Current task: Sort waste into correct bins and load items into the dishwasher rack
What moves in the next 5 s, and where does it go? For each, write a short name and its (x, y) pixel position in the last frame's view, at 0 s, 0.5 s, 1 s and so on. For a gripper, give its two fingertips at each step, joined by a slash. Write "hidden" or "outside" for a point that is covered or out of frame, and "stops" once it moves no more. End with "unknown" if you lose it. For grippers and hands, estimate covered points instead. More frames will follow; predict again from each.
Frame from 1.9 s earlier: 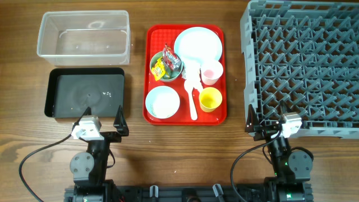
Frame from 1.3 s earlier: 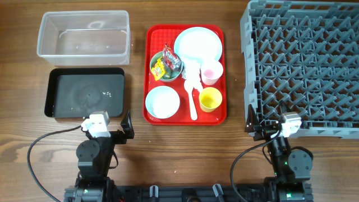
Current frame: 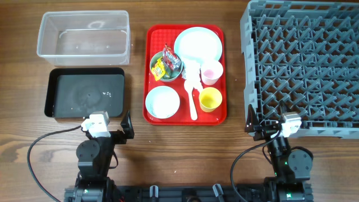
red wrapper: (171, 57) (171, 57) (171, 57) (171, 57) (171, 57) (172, 57) hidden (156, 34) (101, 42) stops
robot's left gripper: (101, 113)/(128, 111) (101, 113)/(128, 111) (94, 102)/(123, 101) (97, 55)/(128, 55) (160, 64)/(175, 71) (156, 47)/(172, 53) (165, 60)/(172, 62) (154, 29)/(154, 29) (97, 31)/(126, 30) (153, 67)/(171, 73) (157, 51)/(157, 51)
robot's right gripper: (250, 105)/(279, 101) (250, 105)/(279, 101) (251, 104)/(282, 95) (241, 61)/(268, 57) (245, 67)/(273, 66) (245, 67)/(273, 66) (244, 67)/(272, 67) (244, 67)/(272, 67) (243, 70)/(270, 69) stops

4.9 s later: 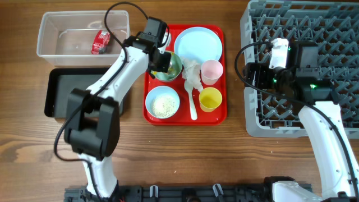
yellow wrapper: (160, 68) hidden hidden (87, 49) (87, 49) (87, 49) (87, 49) hidden hidden (85, 48) (85, 48)
crumpled white napkin: (192, 74) (192, 74) (192, 74) (192, 75) (190, 76) (188, 75) (188, 75) (116, 42) (115, 46) (113, 43) (112, 42)
robot's left gripper: (161, 63)/(161, 63) (90, 40)/(105, 38) (166, 47)/(190, 58) (186, 65)/(200, 81) (165, 57)/(183, 71) (182, 57)/(197, 75) (190, 73)/(190, 73) (124, 24)/(125, 24) (110, 32)/(135, 33) (171, 63)/(182, 68) (176, 70)/(176, 70)

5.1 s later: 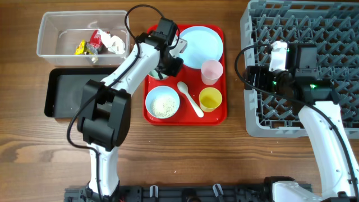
green bowl: (160, 65) (162, 62) (161, 61) (157, 60) (135, 68) (105, 84) (102, 77) (100, 74) (132, 54) hidden hidden
brown food scrap: hidden (159, 61) hidden hidden (120, 77) (100, 86) hidden (96, 101) (90, 102) hidden hidden
robot's left gripper: (175, 71)/(175, 71) (156, 57)/(156, 57) (166, 63)/(178, 68) (175, 70)/(175, 70) (154, 63)/(154, 63) (108, 78)/(109, 78) (98, 71)/(98, 71) (93, 64)/(93, 64) (125, 58)/(125, 58) (173, 61)/(173, 61) (155, 65)/(177, 74)

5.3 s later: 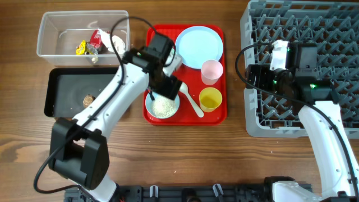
light blue bowl: (163, 102) (163, 102) (163, 102) (162, 101) (152, 95) (123, 88) (114, 84) (115, 79) (113, 75) (111, 72) (105, 71)
white rice: (164, 106) (164, 106) (163, 106) (162, 105) (152, 99) (122, 91) (109, 89) (109, 91) (106, 97) stops
robot's left gripper: (159, 85)/(178, 93) (174, 114)/(177, 116) (172, 111)/(175, 113) (173, 106)/(178, 109) (175, 104)/(175, 104) (133, 81)/(133, 81) (115, 73)/(115, 73) (113, 74)/(113, 74) (108, 67)/(108, 67) (99, 63)/(99, 63) (98, 63)/(98, 63)

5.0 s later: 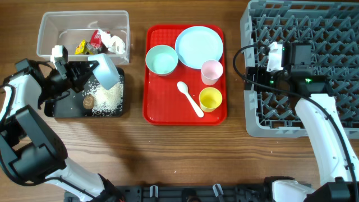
light blue bowl: (105, 71) (145, 85) (165, 99) (164, 95) (164, 95) (163, 96) (163, 97) hidden hidden (292, 25) (279, 35)
robot's left gripper: (98, 63)/(98, 63) (153, 83)/(153, 83) (170, 97)/(179, 103) (132, 72)/(158, 71) (97, 73)/(122, 62) stops
robot's right gripper: (243, 76)/(270, 77) (237, 76)/(263, 76) (236, 76)/(261, 76) (223, 62)/(250, 56) (157, 101)/(179, 87) (172, 100)/(182, 95) (177, 94)/(180, 92) (186, 65)/(187, 65) (307, 7)/(307, 7) (297, 11)/(298, 11) (284, 27)/(288, 24)

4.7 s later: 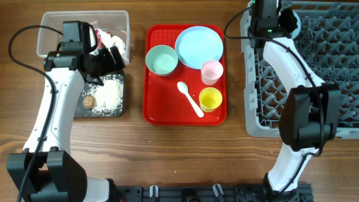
green bowl: (162, 60) (162, 60) (162, 60) (162, 60) (167, 63) (169, 66) (166, 69) (164, 72) (177, 45) hidden (333, 28)
light blue bowl: (292, 25) (270, 42) (265, 43) stops
robot's right gripper: (295, 20)/(296, 19) (263, 37)/(281, 24) (235, 30)/(261, 15) (168, 59)/(193, 51) (164, 71)/(177, 71) (172, 63)/(187, 64) (180, 71)/(184, 72) (177, 69)/(181, 69) (197, 44)/(197, 44) (325, 18)/(325, 18) (339, 19)/(339, 19)

